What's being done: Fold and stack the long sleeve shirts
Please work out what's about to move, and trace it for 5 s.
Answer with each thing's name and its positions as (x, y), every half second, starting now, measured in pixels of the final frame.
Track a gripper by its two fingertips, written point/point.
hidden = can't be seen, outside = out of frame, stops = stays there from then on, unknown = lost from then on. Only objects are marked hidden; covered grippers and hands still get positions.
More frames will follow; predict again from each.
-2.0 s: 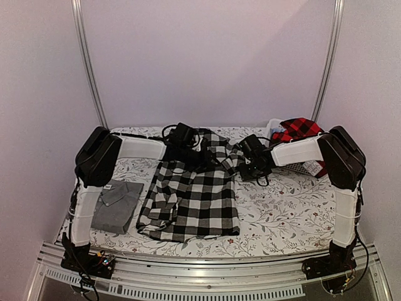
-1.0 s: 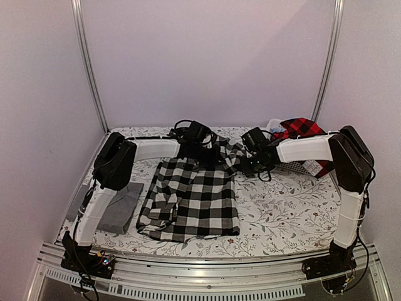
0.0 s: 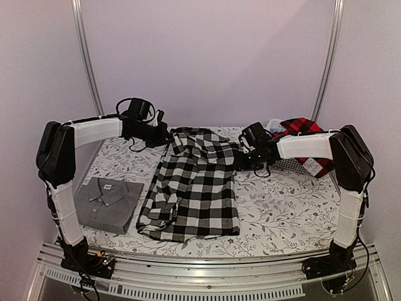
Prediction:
black and white checked shirt: (194, 189) (194, 189) (206, 182) (206, 182) (206, 182) (205, 181) (203, 180) (196, 182) (192, 180) stops
robot's left gripper: (173, 141)/(173, 141) (169, 154)/(169, 154) (181, 154)/(181, 154) (183, 145)/(183, 145) (185, 136)/(185, 136) (187, 127)/(187, 127) (175, 103)/(175, 103) (140, 102)/(140, 102) (139, 80)/(139, 80) (144, 87)/(144, 87) (151, 91)/(151, 91)
robot's right gripper: (234, 166)/(245, 165) (236, 165)/(237, 165) (240, 158)/(248, 158) (245, 173)/(255, 173) (252, 205)/(260, 205) (257, 212)/(258, 212) (242, 204)/(242, 204) (221, 209)/(221, 209) (213, 205)/(213, 205) (192, 198)/(192, 198) (209, 219)/(209, 219)

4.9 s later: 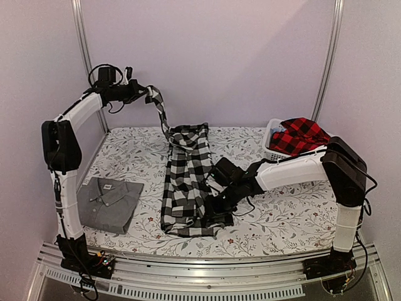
robot's left gripper: (148, 91)/(148, 91) (198, 69)/(198, 69) (193, 75)/(193, 75) (165, 98)/(165, 97) (158, 106)/(158, 106) (157, 109)/(158, 109) (149, 107)/(149, 107) (145, 114)/(145, 114) (138, 113)/(138, 113) (135, 130)/(135, 130) (139, 127)/(139, 127)
robot's right gripper: (205, 217)/(205, 217) (215, 210)/(221, 210) (213, 148)/(225, 150) (221, 153)/(232, 155) (202, 201)/(212, 198) (202, 213)/(208, 212) (205, 216)/(207, 216) (201, 215)/(208, 213) (205, 217)/(205, 217) (203, 220)/(203, 220) (199, 218)/(209, 215)

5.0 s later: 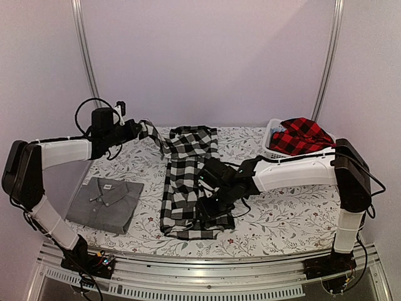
black and white checked shirt: (192, 185) (195, 188) (195, 188) (195, 188) (195, 188) (195, 188) (195, 188) (197, 186) (202, 179) stops
robot's left gripper: (141, 127)/(141, 127) (189, 145)/(189, 145) (201, 180)/(201, 180) (202, 186)/(202, 186) (201, 187)/(206, 191) (190, 154)/(196, 155) (190, 157)/(196, 156) (189, 153)/(195, 151) (190, 144)/(194, 141) (187, 127)/(192, 124) (175, 134)/(181, 130)
robot's right gripper: (199, 216)/(210, 213) (227, 163)/(240, 164) (231, 164)/(244, 165) (230, 163)/(243, 165) (230, 165)/(243, 166) (217, 173)/(226, 172) (209, 188)/(215, 188) (211, 194)/(218, 194) (216, 185)/(223, 184) (210, 189)/(218, 187) (209, 209)/(217, 205)

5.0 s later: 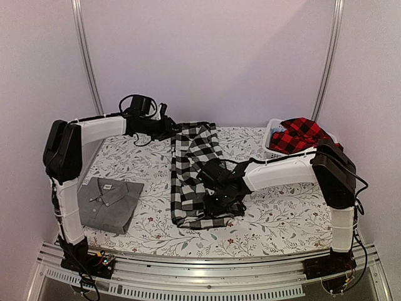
robot's left gripper: (175, 134)/(181, 130) (164, 159)/(169, 156) (158, 199)/(165, 196) (166, 214)/(172, 212) (174, 220)/(178, 218) (177, 218)/(177, 218) (176, 220)/(176, 220) (172, 221)/(174, 220) (167, 221)/(175, 217) (171, 218)/(179, 215) (178, 217)/(178, 217)
robot's right gripper: (209, 209)/(217, 205) (210, 200)/(221, 196) (236, 204)/(246, 203) (232, 207)/(240, 207) (228, 213)/(234, 213) (235, 205)/(246, 205) (225, 217)/(233, 216) (223, 218)/(233, 217) (233, 198)/(245, 200) (225, 207)/(237, 208) (223, 210)/(228, 210)

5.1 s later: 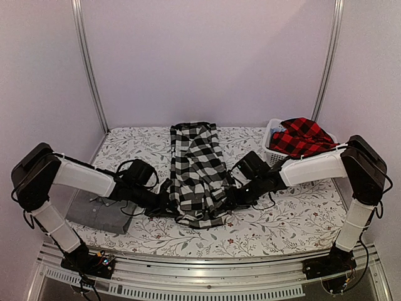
black and white checked shirt: (199, 177) (199, 174) (198, 168) (198, 158) (199, 153) (198, 153) (198, 154) (198, 154) (198, 154) (198, 154) (198, 159)
robot's left gripper: (178, 215)/(179, 215) (179, 208)/(179, 208) (181, 198)/(181, 198) (182, 161)/(182, 161) (175, 155)/(175, 154) (167, 149)/(176, 143) (163, 164)/(172, 157) (167, 169)/(173, 165) (171, 173)/(178, 169) (174, 174)/(177, 173) (177, 182)/(177, 182)
robot's right gripper: (224, 208)/(227, 208) (224, 200)/(227, 200) (221, 191)/(223, 190) (211, 156)/(214, 156) (217, 149)/(228, 149) (214, 144)/(230, 144) (223, 171)/(240, 170) (223, 170)/(233, 169) (222, 173)/(231, 173) (223, 179)/(229, 178) (223, 182)/(223, 182)

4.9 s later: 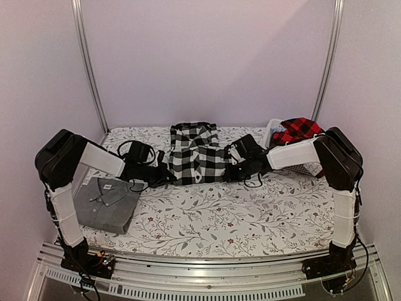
black and white checked shirt: (197, 155) (199, 178) (200, 184) stops
robot's left gripper: (176, 180)/(176, 180) (175, 209)/(176, 208) (164, 210)/(173, 208) (162, 184)/(170, 180) (170, 184)/(176, 182) (175, 177)/(175, 177) (175, 178)/(176, 178) (175, 179)/(175, 179) (174, 178)/(175, 178) (172, 160)/(180, 159) (200, 181)/(205, 181)
robot's right gripper: (223, 178)/(223, 178) (229, 210)/(229, 210) (229, 211)/(242, 208) (226, 176)/(239, 177) (224, 182)/(233, 182) (220, 171)/(220, 171) (218, 169)/(221, 169) (218, 173)/(227, 171) (216, 171)/(216, 171) (216, 165)/(224, 164) (226, 161)/(235, 159)

